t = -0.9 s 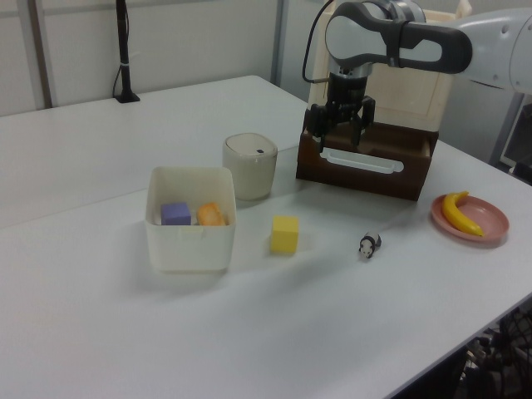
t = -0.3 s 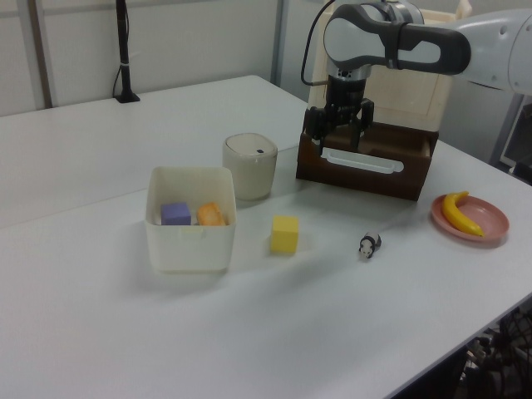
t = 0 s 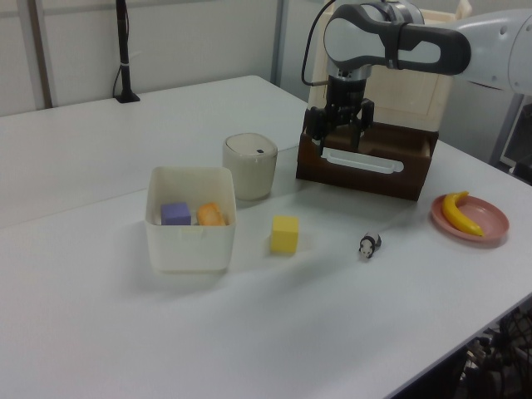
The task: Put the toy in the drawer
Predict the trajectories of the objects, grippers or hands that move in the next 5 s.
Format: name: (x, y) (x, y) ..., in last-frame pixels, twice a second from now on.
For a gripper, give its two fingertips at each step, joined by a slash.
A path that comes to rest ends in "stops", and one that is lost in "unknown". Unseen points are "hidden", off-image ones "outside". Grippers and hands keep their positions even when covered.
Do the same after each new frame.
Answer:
black and white panda toy: (370, 244) (370, 244) (370, 244) (370, 244) (370, 244) (370, 244) (368, 246) (360, 226) (359, 179) (378, 124) (385, 141)
gripper: (353, 147)/(320, 154) (353, 151)/(323, 160) (347, 163)/(326, 175) (345, 173)/(325, 186) (358, 193)/(325, 201) (376, 215)/(342, 218) (380, 238)/(346, 241) (374, 239)/(353, 243) (360, 173)/(338, 173) (390, 125)/(370, 121) (398, 146)/(389, 144)

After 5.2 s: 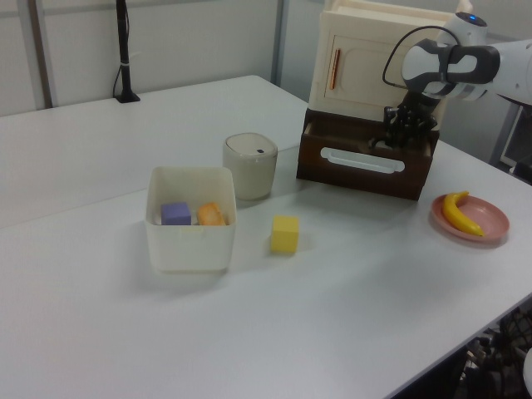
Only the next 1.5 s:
gripper: (400, 145)/(388, 143) (400, 130)/(369, 123) (366, 137)/(333, 138) (351, 149)/(319, 155)

